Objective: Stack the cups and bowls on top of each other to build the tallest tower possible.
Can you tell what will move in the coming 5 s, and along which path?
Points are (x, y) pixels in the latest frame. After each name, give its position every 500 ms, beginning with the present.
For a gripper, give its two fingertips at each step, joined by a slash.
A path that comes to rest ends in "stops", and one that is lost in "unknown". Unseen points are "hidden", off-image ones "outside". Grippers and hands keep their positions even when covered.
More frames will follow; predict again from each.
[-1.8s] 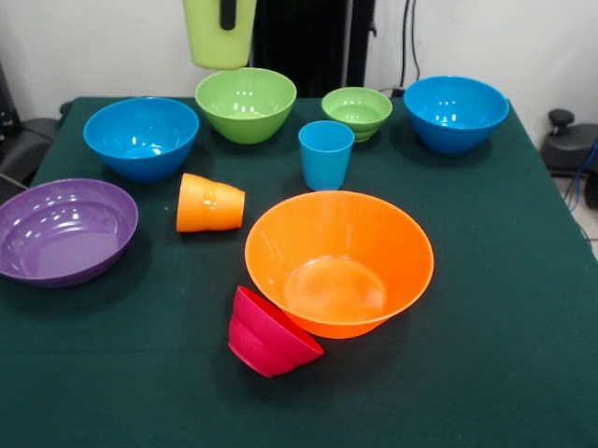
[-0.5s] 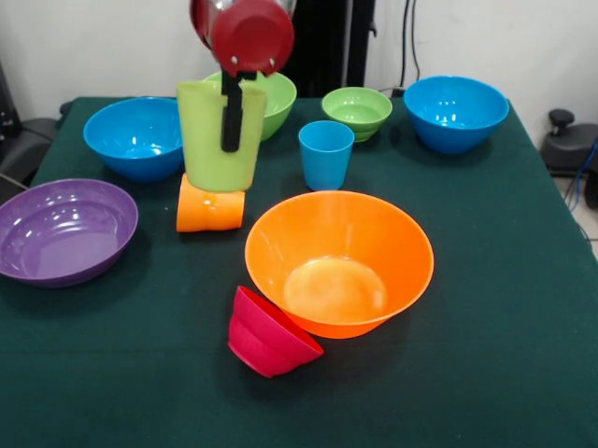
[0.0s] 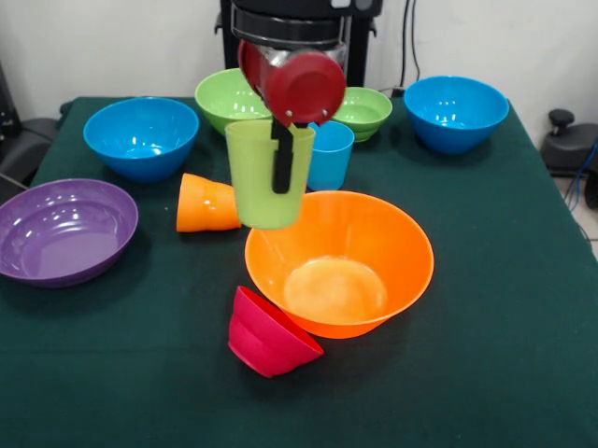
light green cup: (270, 172) (285, 193) (285, 217) (291, 234) (302, 249) (311, 246) (311, 235) (314, 232) (340, 252) (342, 267) (313, 271)
gripper: (271, 188)/(271, 188) (288, 211)/(288, 211) (287, 235)/(287, 235) (290, 262)/(290, 262) (306, 275)/(306, 275) (311, 267)/(311, 267) (312, 255)/(312, 255) (316, 254)/(316, 254) (350, 278)/(350, 278) (353, 294)/(353, 294) (315, 294)/(315, 294)

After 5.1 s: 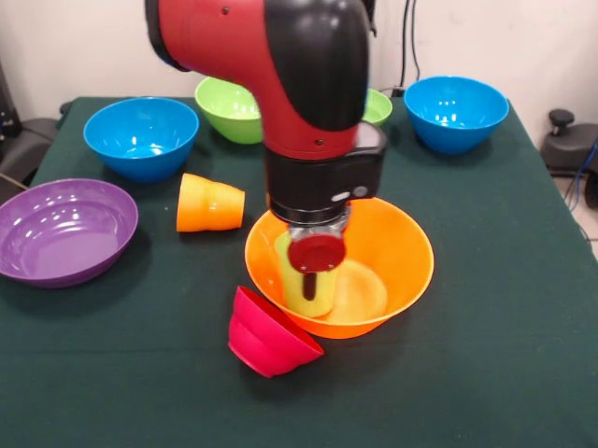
light green cup: (307, 272) (302, 273) (303, 272) (300, 271) (301, 263) (314, 257) (327, 258) (334, 259) stops
gripper: (303, 293)/(303, 293) (294, 295)/(294, 295) (301, 295)/(301, 295) (291, 293)/(291, 293) (293, 282)/(293, 282) (315, 277)/(315, 277) (336, 277)/(336, 277) (341, 282)/(341, 282) (335, 282)/(335, 282) (343, 281)/(343, 281) (340, 282)/(340, 282)

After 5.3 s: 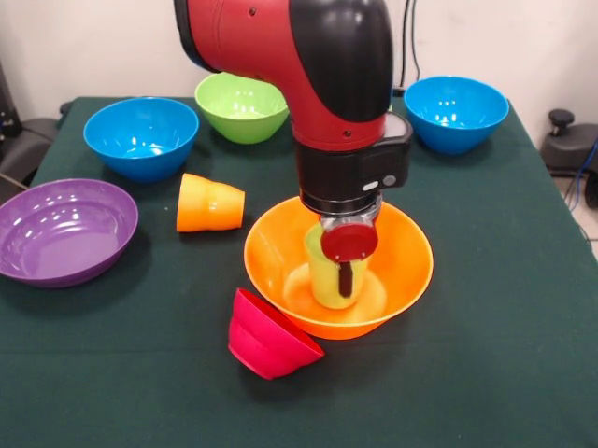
gripper: (338, 291)/(334, 276) (333, 300)/(328, 275) (321, 291)/(316, 266) (331, 211)/(325, 188) (337, 80)/(330, 60) outside outside outside outside outside outside

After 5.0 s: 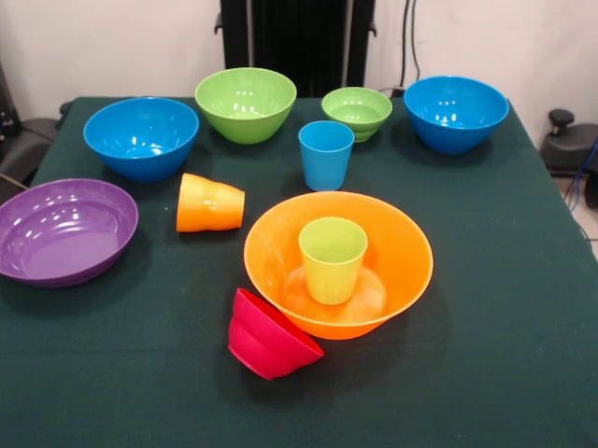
gripper: outside outside outside outside outside outside outside (27, 54)/(28, 41) (76, 99)/(69, 84) (106, 135)/(98, 120) (124, 133)/(116, 118)

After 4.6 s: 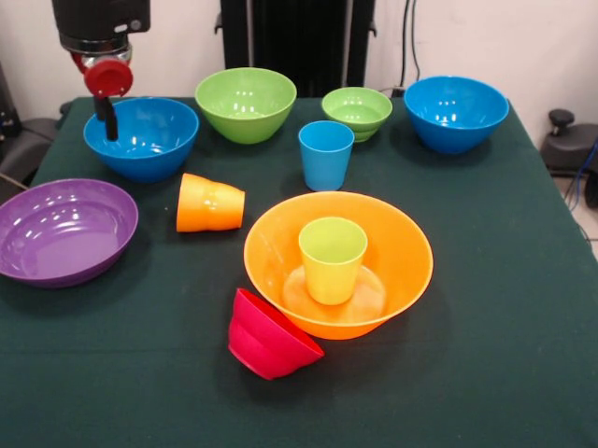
blue bowl: (141, 138) (141, 138) (141, 138) (141, 138) (142, 135) (153, 132) (133, 141) (121, 151) (121, 151) (121, 151) (126, 152)
gripper: (115, 136)/(107, 121) (141, 132)/(132, 118) (172, 135)/(161, 121) (204, 138)/(192, 124) (219, 145)/(206, 131) (226, 148)/(213, 134) (196, 139)/(186, 125) (165, 127)/(156, 114) (164, 137)/(155, 124) (179, 166)/(159, 157) (182, 177)/(155, 174)

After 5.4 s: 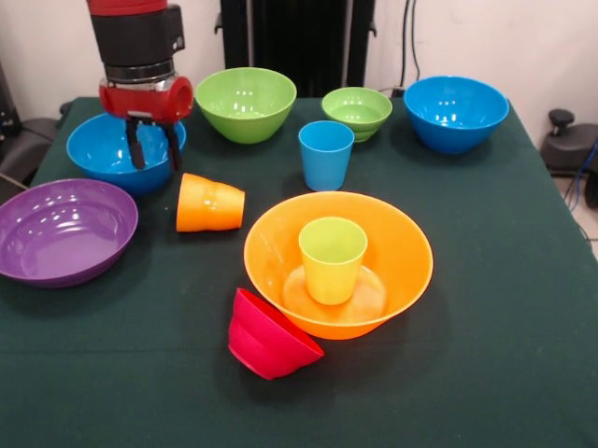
blue bowl: (126, 152) (126, 152) (126, 152) (131, 154) (163, 163) (166, 163) (166, 163) (166, 163) (166, 163) (166, 163) (170, 160)
orange cup: (208, 204) (208, 204) (208, 204) (208, 204) (209, 219) (208, 247) (211, 267) (213, 280) (215, 288) stops
gripper: (175, 172)/(149, 169) (160, 162)/(138, 155) (145, 155)/(128, 145) (168, 167)/(151, 157) (200, 183)/(184, 173) (203, 164)/(187, 154) (179, 126)/(164, 116) (199, 131)/(183, 122) (237, 141)/(218, 132) (248, 153)/(229, 143) (249, 160)/(231, 149)

